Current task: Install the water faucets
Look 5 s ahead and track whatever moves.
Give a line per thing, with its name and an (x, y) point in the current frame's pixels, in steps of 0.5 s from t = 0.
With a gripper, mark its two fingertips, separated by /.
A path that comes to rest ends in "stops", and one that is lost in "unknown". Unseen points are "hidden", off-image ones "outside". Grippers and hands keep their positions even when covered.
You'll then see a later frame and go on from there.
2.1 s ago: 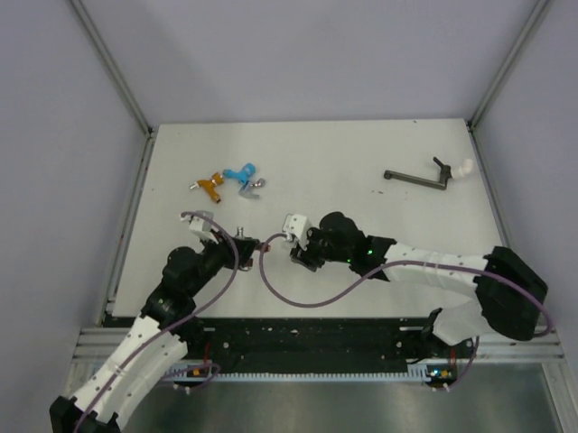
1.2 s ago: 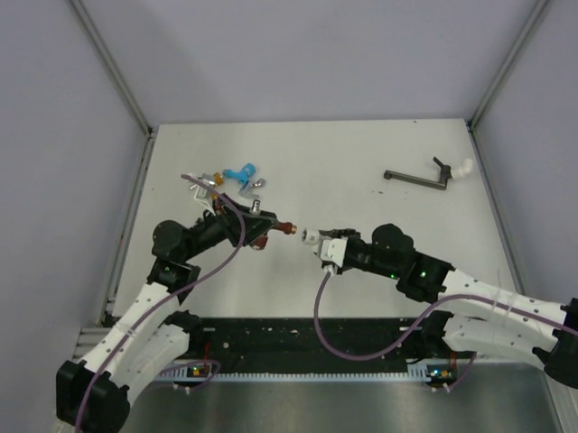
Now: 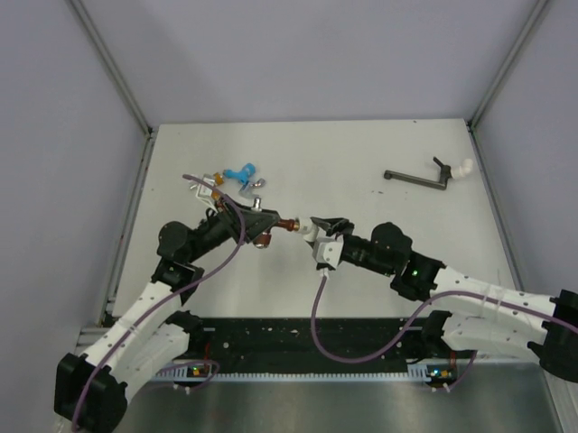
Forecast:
brown faucet: (272, 225) (271, 223) (272, 223) (274, 223) (274, 228) (273, 237) (275, 245) (275, 248) (273, 251) (271, 246) (271, 241)
white elbow fitting: (309, 230) (308, 228) (308, 227) (309, 225) (310, 232) (311, 240) (313, 247) (314, 251) (314, 253) (312, 247) (312, 241)
robot's left gripper: (277, 213)/(279, 215) (276, 211)/(278, 212) (276, 211)/(277, 211) (277, 213)/(278, 211) (280, 214)/(282, 215) (283, 228)/(286, 235) (283, 236)/(284, 244) (283, 238)/(283, 247) (282, 243)/(282, 253) (278, 235)/(279, 245) (281, 230)/(282, 237)
robot's right gripper: (306, 236)/(309, 220) (305, 236)/(309, 220) (305, 235)/(309, 219) (307, 231)/(312, 217) (309, 237)/(313, 221) (310, 251)/(312, 234) (311, 260)/(311, 242) (311, 262)/(310, 243) (312, 265)/(309, 247) (309, 257)/(308, 238) (309, 252)/(309, 234)

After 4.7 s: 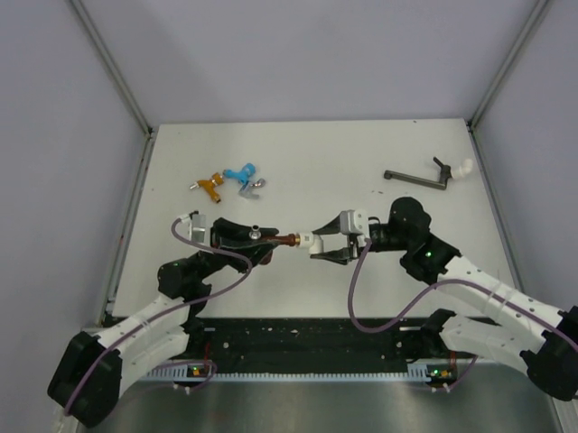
brown faucet: (270, 243) (272, 240) (274, 237) (277, 235) (281, 234) (286, 239) (284, 235) (277, 221) (270, 207) stops
white elbow fitting: (312, 243) (313, 240) (314, 238) (314, 238) (316, 239) (317, 244) (313, 239) (307, 223) (301, 208) (303, 207) (307, 211)
robot's left gripper: (279, 232)/(280, 240) (280, 227)/(282, 235) (282, 226)/(283, 233) (286, 228)/(287, 235) (294, 221)/(293, 232) (296, 228)/(294, 240) (295, 229)/(294, 241) (284, 202)/(288, 207) (269, 191)/(273, 192) (273, 194)/(275, 194) (268, 185)/(270, 188)
robot's right gripper: (309, 254)/(308, 236) (309, 249)/(310, 232) (310, 249)/(311, 231) (309, 254)/(309, 238) (313, 250)/(309, 235) (314, 256)/(306, 243) (308, 247)/(301, 227) (313, 228)/(319, 195) (319, 222)/(335, 192) (321, 223)/(337, 192) (317, 230)/(330, 199)

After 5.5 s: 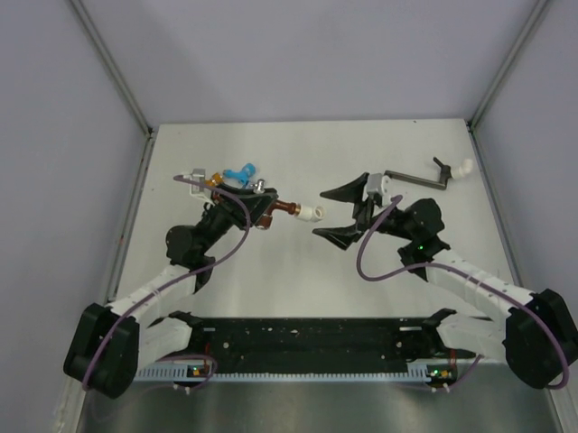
brown faucet: (273, 207) (274, 207) (273, 208) (274, 226) (277, 234) (272, 218) (272, 208) (275, 208) (277, 213) (279, 222) (276, 222)
white elbow fitting: (311, 214) (313, 213) (311, 214) (310, 229) (311, 237) (309, 219) (310, 210) (313, 212) (312, 219) (312, 229) (310, 227)
robot's left gripper: (274, 189)/(276, 192) (276, 189)/(277, 192) (276, 193)/(278, 197) (277, 210)/(278, 218) (282, 222)/(283, 231) (275, 200)/(277, 205) (274, 192)/(275, 194) (277, 192)/(278, 194) (280, 194)/(282, 198) (286, 213)/(286, 222) (283, 210)/(285, 218)
robot's right gripper: (313, 228)/(320, 194) (312, 224)/(315, 205) (310, 217)/(310, 207) (304, 222)/(302, 217) (302, 211)/(304, 198) (324, 225)/(337, 195) (314, 229)/(326, 196) (308, 225)/(318, 196) (309, 223)/(313, 207) (308, 243)/(306, 231) (316, 230)/(321, 200)

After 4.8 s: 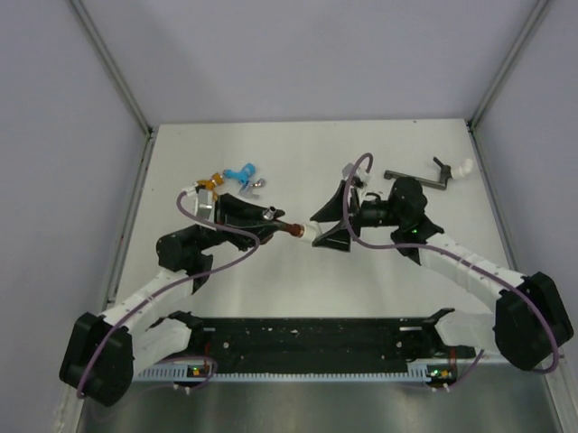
brown faucet: (278, 227) (270, 211) (272, 210) (274, 210) (278, 218) (277, 218) (274, 213) (275, 211) (276, 212) stops
white elbow fitting: (312, 232) (307, 217) (309, 216) (311, 218) (313, 226) stops
robot's left gripper: (284, 213)/(284, 222) (275, 195)/(277, 201) (276, 194)/(278, 196) (278, 193)/(279, 197) (283, 206)/(285, 214) (284, 210)/(286, 217) (275, 197)/(278, 199) (277, 196)/(279, 197) (282, 197)/(284, 198) (282, 198)/(284, 201) (281, 213)/(284, 222)
robot's right gripper: (311, 242)/(309, 220) (318, 227)/(327, 191) (305, 230)/(313, 195) (303, 221)/(305, 213) (308, 235)/(305, 226) (312, 223)/(313, 199) (312, 235)/(321, 200) (306, 235)/(314, 202) (304, 233)/(310, 211) (303, 234)/(308, 216) (300, 242)/(299, 230)

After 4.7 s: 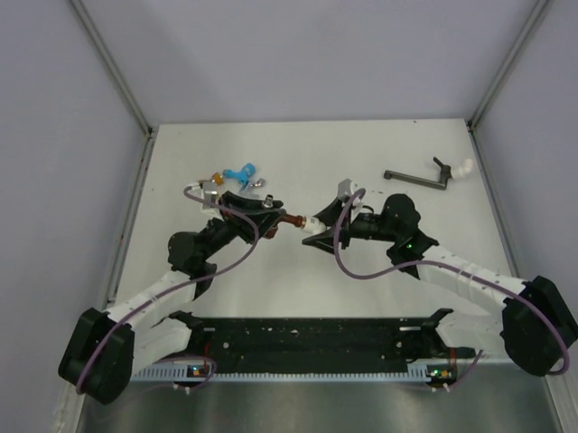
brown faucet: (279, 218) (275, 213) (272, 208) (268, 204) (271, 207) (273, 210) (271, 212) (269, 213) (269, 219) (271, 227) (273, 234)
white elbow fitting: (315, 226) (311, 220) (306, 213) (303, 207) (306, 213) (309, 217) (307, 216) (305, 215) (305, 220) (305, 228) (305, 236)
robot's left gripper: (281, 202)/(284, 208) (279, 215)/(282, 225) (269, 199)/(273, 203) (266, 188)/(270, 190) (271, 188)/(275, 190) (277, 195)/(281, 199) (278, 221)/(280, 231) (272, 200)/(275, 205) (271, 196)/(274, 198) (275, 195)/(278, 197) (278, 219)/(280, 229)
robot's right gripper: (302, 238)/(305, 222) (305, 237)/(305, 216) (316, 227)/(327, 192) (309, 228)/(319, 192) (303, 227)/(311, 196) (305, 221)/(306, 211) (307, 232)/(304, 222) (318, 224)/(326, 188) (303, 233)/(314, 201) (304, 221)/(311, 205) (302, 244)/(299, 229)

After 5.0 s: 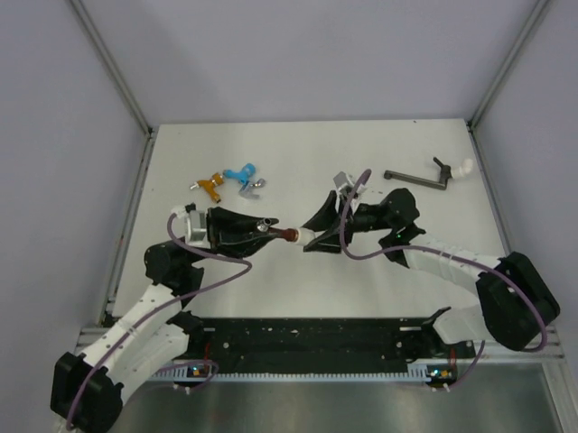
brown faucet: (273, 235) (272, 225) (269, 211) (269, 212) (269, 212) (268, 215) (267, 218) (266, 210) (266, 201) (268, 200) (272, 205)
white elbow fitting: (305, 236) (305, 230) (303, 218) (304, 219) (304, 220) (300, 222) (296, 224) (298, 218) (300, 208) (303, 206) (308, 215)
robot's left gripper: (278, 221)/(280, 231) (276, 211)/(279, 218) (268, 196)/(271, 197) (270, 197)/(273, 197) (272, 197)/(274, 198) (280, 211)/(282, 218) (270, 203)/(274, 208) (268, 194)/(272, 195) (263, 184)/(266, 183) (267, 185)/(270, 184) (274, 190)/(277, 190)
robot's right gripper: (302, 245)/(299, 231) (313, 228)/(313, 198) (306, 236)/(321, 199) (298, 237)/(311, 205) (300, 229)/(305, 214) (305, 242)/(305, 223) (320, 231)/(334, 202) (325, 225)/(345, 193) (316, 227)/(334, 193) (306, 228)/(320, 199) (304, 224)/(317, 195)

